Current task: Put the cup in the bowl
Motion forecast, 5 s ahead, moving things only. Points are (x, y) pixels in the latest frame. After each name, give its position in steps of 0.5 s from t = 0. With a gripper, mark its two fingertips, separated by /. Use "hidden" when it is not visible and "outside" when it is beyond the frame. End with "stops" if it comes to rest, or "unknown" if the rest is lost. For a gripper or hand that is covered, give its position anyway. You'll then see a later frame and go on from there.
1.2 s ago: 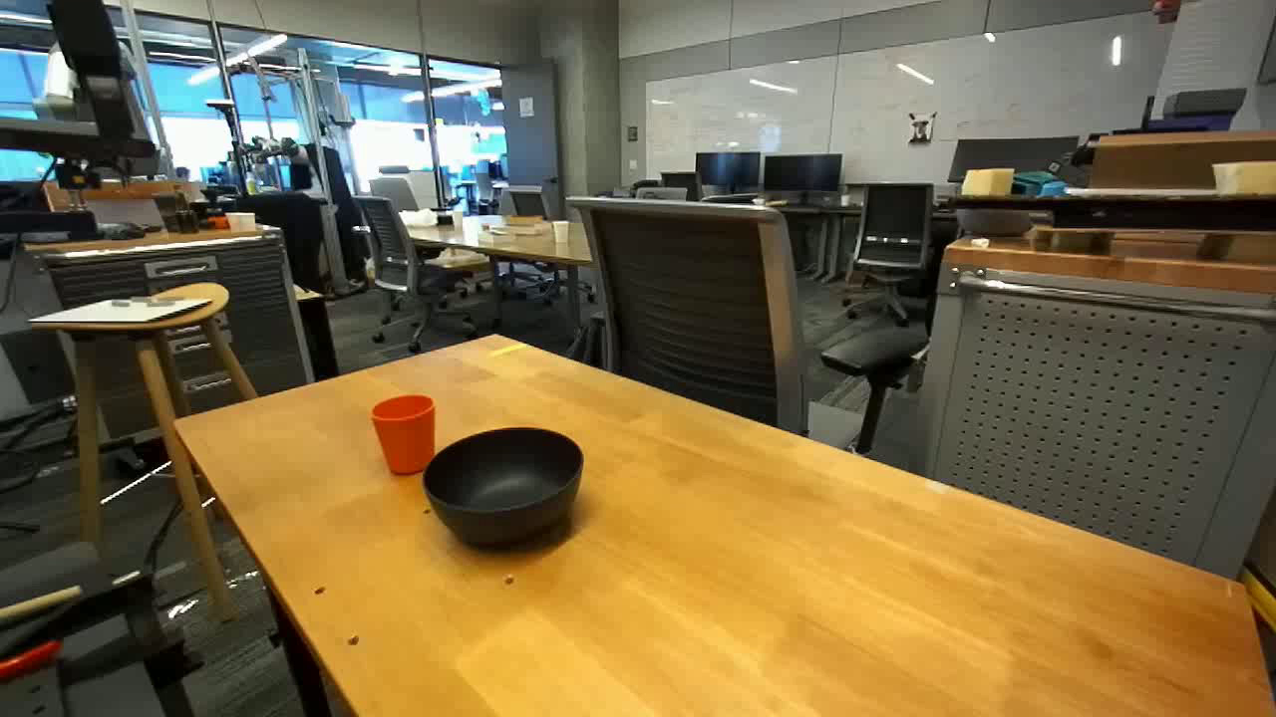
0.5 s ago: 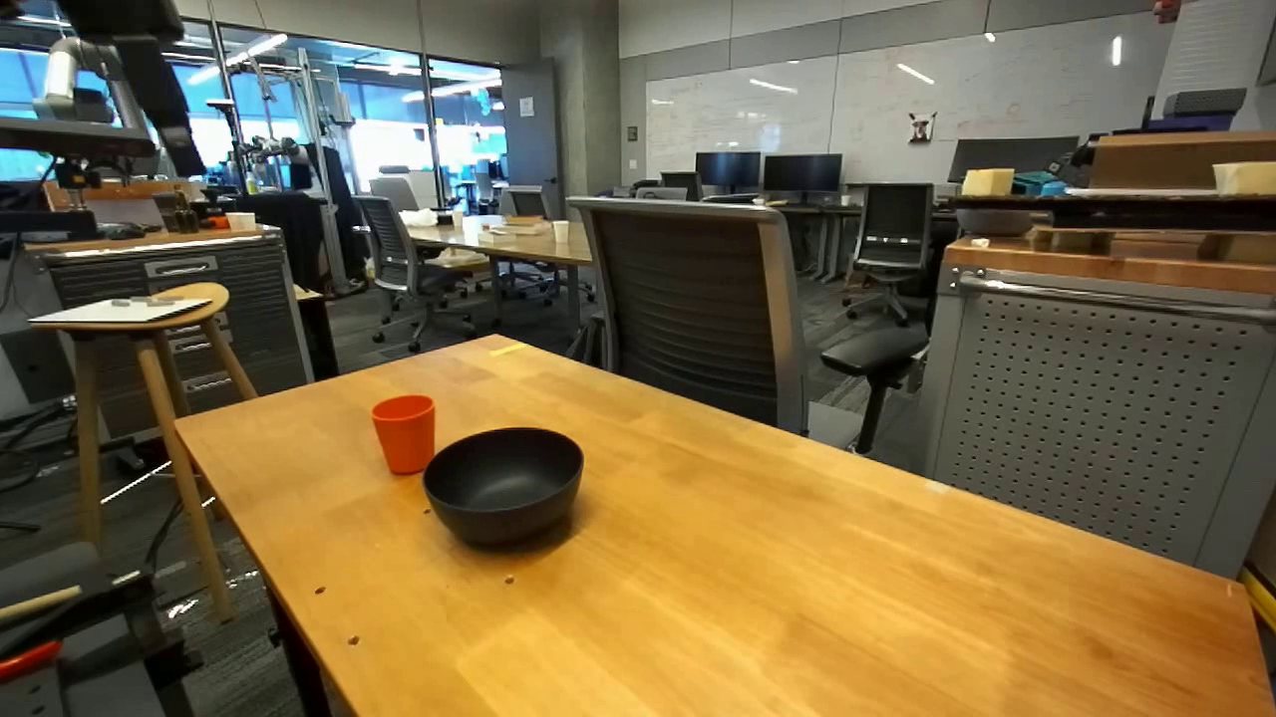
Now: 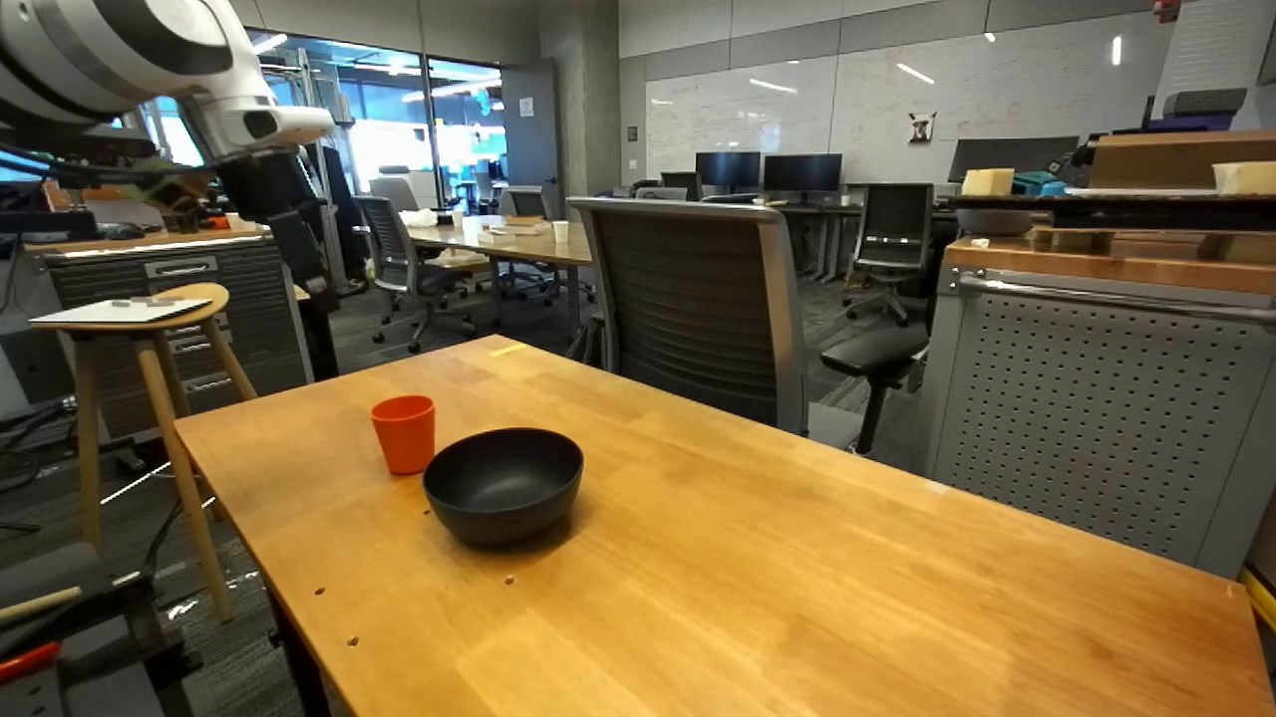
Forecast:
orange cup: (405, 434) (405, 434) (405, 434) (407, 428) (414, 396) (441, 309) (488, 297) (488, 355) (472, 422) (483, 446) (481, 462)
gripper: (332, 309)/(332, 306) (395, 374)/(396, 370) (408, 425)/(411, 416) (424, 431)/(424, 426) (410, 407)/(410, 406) (441, 304)/(441, 303) (492, 286)/(493, 286) (463, 350)/(467, 350) (459, 421)/(462, 421) (472, 457)/(474, 456) (455, 473)/(468, 465)

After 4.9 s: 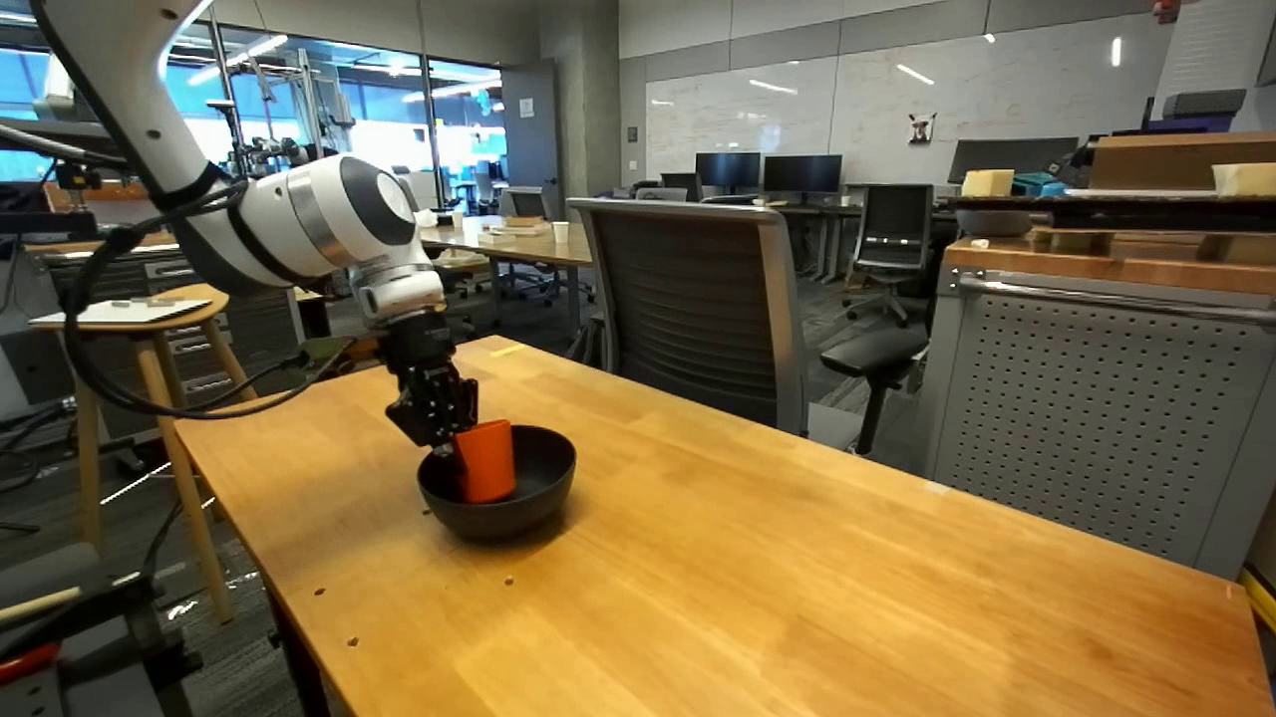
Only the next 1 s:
gripper: (463, 472)/(470, 468) (437, 448)/(464, 432) (414, 356)/(444, 339)

